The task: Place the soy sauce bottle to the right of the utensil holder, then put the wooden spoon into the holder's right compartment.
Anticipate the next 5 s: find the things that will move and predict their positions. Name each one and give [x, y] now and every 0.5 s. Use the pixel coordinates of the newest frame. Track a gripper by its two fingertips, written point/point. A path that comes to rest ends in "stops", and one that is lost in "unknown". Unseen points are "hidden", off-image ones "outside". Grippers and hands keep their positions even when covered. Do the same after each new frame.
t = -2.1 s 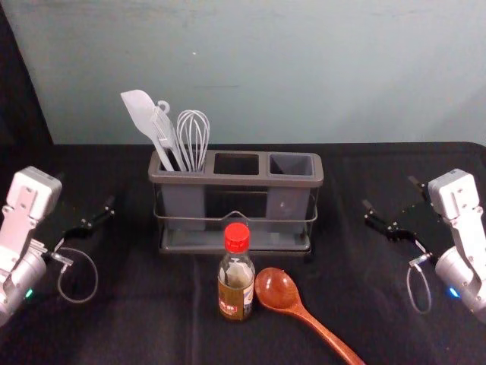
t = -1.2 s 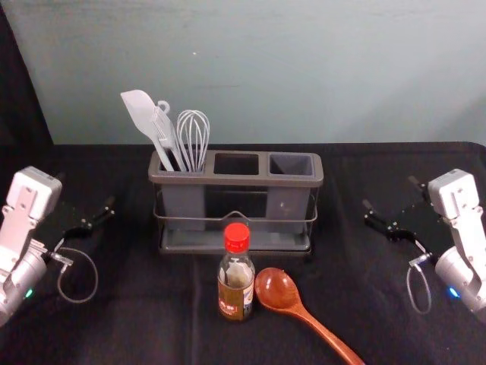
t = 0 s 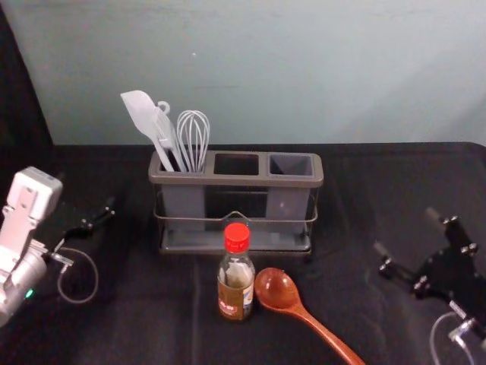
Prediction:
soy sauce bottle with red cap: [236, 275] [239, 275] [239, 275] [239, 275] [239, 275] [239, 275] [238, 275] [267, 281] [334, 271] [394, 246] [370, 211]
robot's right gripper: [377, 249]/[426, 215] [302, 269]/[340, 228] [247, 270]/[281, 226] [221, 264]/[254, 220] [216, 261]/[249, 217] [220, 253]/[244, 223] [226, 246]/[240, 229] [247, 249]/[261, 230] [349, 259]/[366, 243] [397, 207]/[415, 195] [364, 173]/[380, 163]

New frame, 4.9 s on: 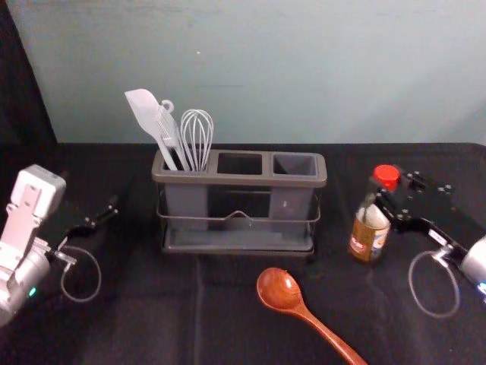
soy sauce bottle with red cap: [374, 216] [355, 192] [347, 195] [341, 197] stops
robot's right gripper: [371, 180]/[387, 170] [351, 158]/[368, 148] [340, 160]/[356, 151] [336, 163]/[352, 154] [329, 166]/[359, 149] [325, 170]/[364, 146] [342, 157]/[385, 133] [322, 166]/[365, 126] [260, 262]/[293, 215] [259, 303]/[290, 265] [268, 311]/[298, 274]

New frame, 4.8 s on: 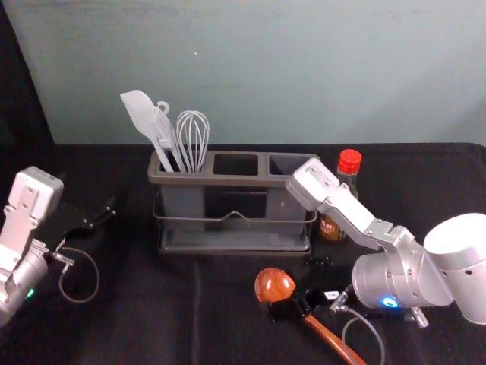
wooden spoon: [303, 313] [303, 313] [303, 313] [303, 313] [303, 313] [302, 314] [300, 296] [296, 248] [289, 162] [282, 76] [277, 72]
robot's right gripper: [265, 309]/[295, 272] [270, 309]/[300, 273] [259, 306]/[289, 272] [257, 308]/[286, 274] [255, 309]/[284, 275] [257, 307]/[282, 277] [257, 302]/[281, 273] [249, 229]/[278, 196] [246, 119]/[285, 87] [239, 44]/[281, 15] [236, 37]/[276, 13]

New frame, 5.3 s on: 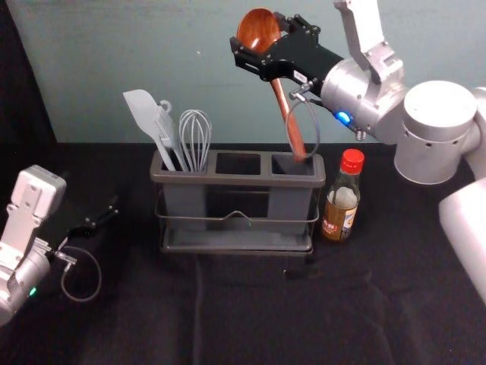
wooden spoon: [274, 74] [276, 89] [287, 108] [300, 131] [293, 152] [290, 162] [288, 165] [279, 162] stops
robot's right gripper: [232, 43]/[270, 19] [228, 60]/[265, 37] [247, 76]/[284, 53] [276, 104]/[312, 80] [268, 129]/[302, 106] [268, 139]/[302, 116] [266, 143]/[300, 120] [264, 146]/[304, 119] [269, 140]/[313, 114] [303, 178]/[355, 155] [340, 212]/[397, 197]

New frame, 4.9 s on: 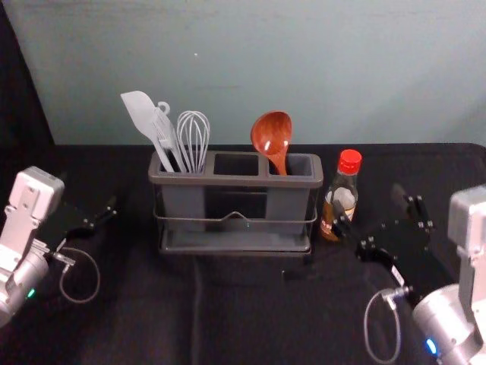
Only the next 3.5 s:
robot's right gripper: [336, 204]/[393, 187] [343, 237]/[395, 229] [339, 238]/[389, 230] stops

